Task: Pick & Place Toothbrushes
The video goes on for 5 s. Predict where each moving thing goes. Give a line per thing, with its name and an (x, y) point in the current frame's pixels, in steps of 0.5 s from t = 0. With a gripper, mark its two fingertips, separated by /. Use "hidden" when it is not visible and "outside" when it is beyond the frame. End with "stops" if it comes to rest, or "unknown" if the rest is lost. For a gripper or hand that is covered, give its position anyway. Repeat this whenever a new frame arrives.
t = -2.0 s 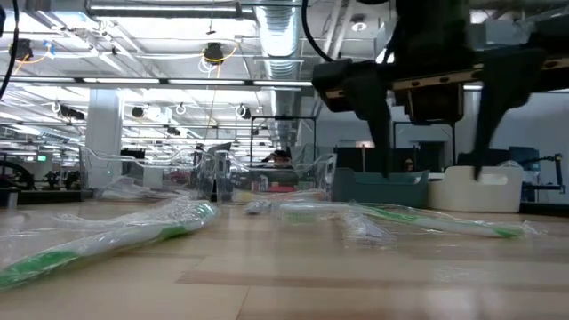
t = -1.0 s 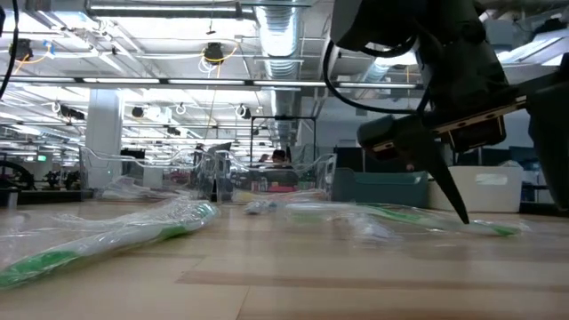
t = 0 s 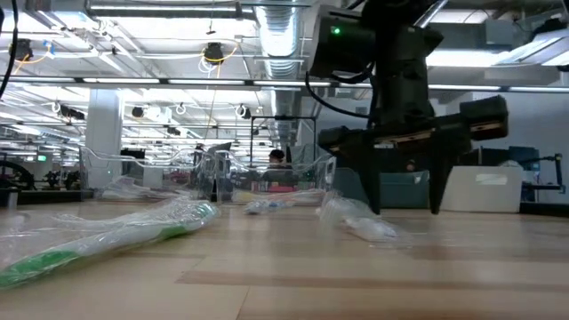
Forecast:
wrapped green and white toothbrush: (345, 211) (340, 211) (334, 211) (319, 218) (322, 221) (345, 180) (411, 64) (417, 91) (449, 121) (470, 149) (469, 163)
wrapped purple and white toothbrush: (365, 225) (365, 225) (361, 225) (323, 222) (318, 222) (333, 226) stops
robot's right gripper: (381, 215)/(435, 215) (348, 194)/(396, 200) (330, 211)/(377, 220) (329, 220)/(379, 229) (356, 224)/(359, 225) (356, 185)/(356, 185) (381, 94)/(381, 94) (392, 91)/(392, 91) (434, 111)/(434, 111) (447, 148)/(447, 148) (440, 160)/(440, 160)

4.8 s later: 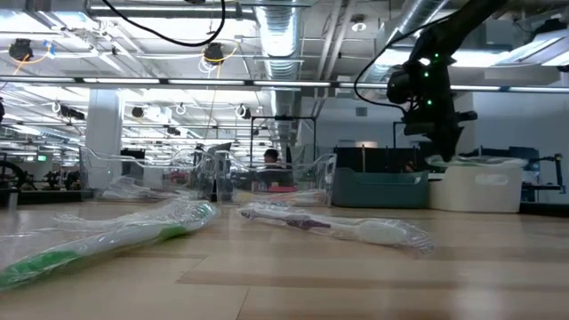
wrapped green and white toothbrush: (476, 162) (459, 165) (446, 173) hidden hidden hidden hidden hidden hidden hidden hidden
robot's right gripper: (447, 160)/(447, 160) (434, 160)/(434, 160) (437, 168)/(437, 168) (433, 178)/(433, 178) (436, 179)/(437, 178) (437, 176)/(442, 172) (431, 148)/(442, 144) (404, 123)/(419, 125) (347, 89)/(364, 103) outside/(307, 23) (245, 44)/(258, 68)

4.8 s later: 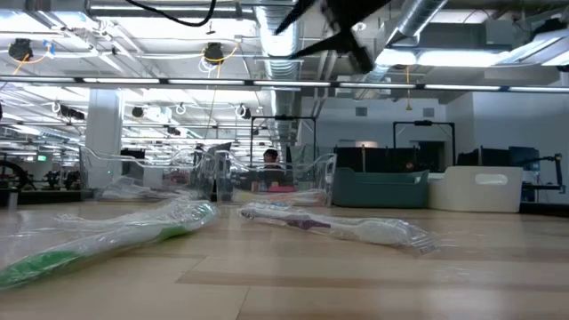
wrapped blue toothbrush: (270, 208) (270, 208) (270, 208) (270, 208) (270, 208) (272, 208) (274, 208) (274, 208) (280, 209) (291, 210) (298, 211)
robot's right gripper: (277, 32)/(289, 54) (235, 83)/(241, 94) (243, 147)/(245, 148) (267, 171)/(267, 171) (273, 201)/(273, 201) (293, 203)/(293, 203) (274, 177)/(274, 177) (279, 196)/(279, 196) (300, 204)/(300, 204) (321, 204)/(321, 204) (317, 143)/(317, 143)

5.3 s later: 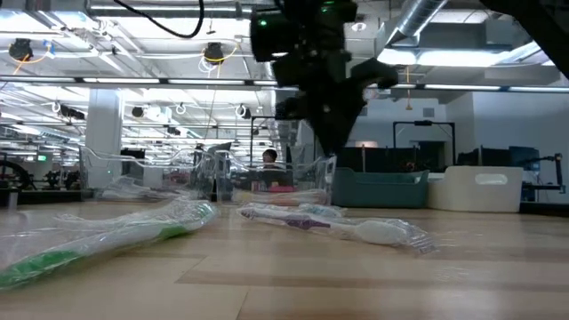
wrapped purple and white toothbrush: (333, 226) (333, 226) (333, 226) (333, 226) (333, 226) (329, 226) (325, 227) (325, 227) (325, 227) (239, 218) (196, 214)
wrapped blue toothbrush: (298, 211) (305, 210) (309, 210) (323, 209) (329, 210) (331, 210) (332, 211) (333, 212) (333, 212) (313, 210) (302, 177)
wrapped green and white toothbrush: (111, 240) (111, 240) (111, 240) (111, 240) (111, 240) (111, 240) (111, 240) (111, 240) (111, 240) (134, 241) (146, 242)
robot's right gripper: (341, 157)/(332, 159) (338, 200)/(308, 202) (332, 207)/(310, 207) (330, 187)/(315, 189) (345, 209)/(327, 211) (357, 209)/(343, 212) (345, 184)/(335, 188) (341, 189)/(323, 194) (359, 214)/(340, 218) (340, 219)/(332, 219) (357, 216)/(356, 216)

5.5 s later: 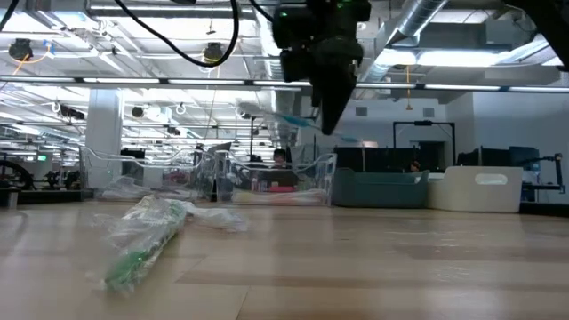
wrapped blue toothbrush: (300, 122) (345, 130) (373, 163) hidden hidden hidden hidden hidden hidden hidden hidden
robot's right gripper: (327, 137)/(327, 138) (356, 135)/(356, 135) (385, 165)/(385, 165) (406, 187)/(406, 187) (396, 182)/(397, 181) (378, 139)/(385, 144) (388, 182)/(388, 182) (375, 191)/(375, 191) (367, 148)/(367, 148) (368, 53)/(368, 53) outside

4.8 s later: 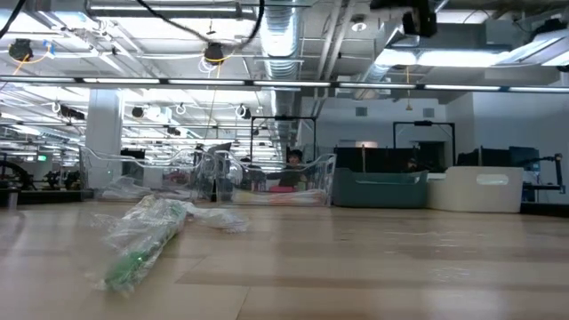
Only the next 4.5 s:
wrapped purple and white toothbrush: (196, 214) (196, 214) (196, 214) (196, 214) (196, 214) (213, 216) (231, 219) (252, 221) (273, 223) (293, 226)
wrapped green and white toothbrush: (146, 242) (146, 242) (146, 242) (146, 242) (146, 242) (146, 242) (146, 242) (138, 242) (130, 243) (123, 244)
robot's left gripper: outside outside outside (77, 24)/(77, 23) (97, 203)/(97, 203) (144, 208)/(144, 208) (234, 209)/(235, 209) (307, 208)/(307, 208) (304, 215)/(304, 214) (281, 99)/(281, 99)
robot's right gripper: (371, 13)/(371, 13) outside outside outside outside outside outside outside outside outside

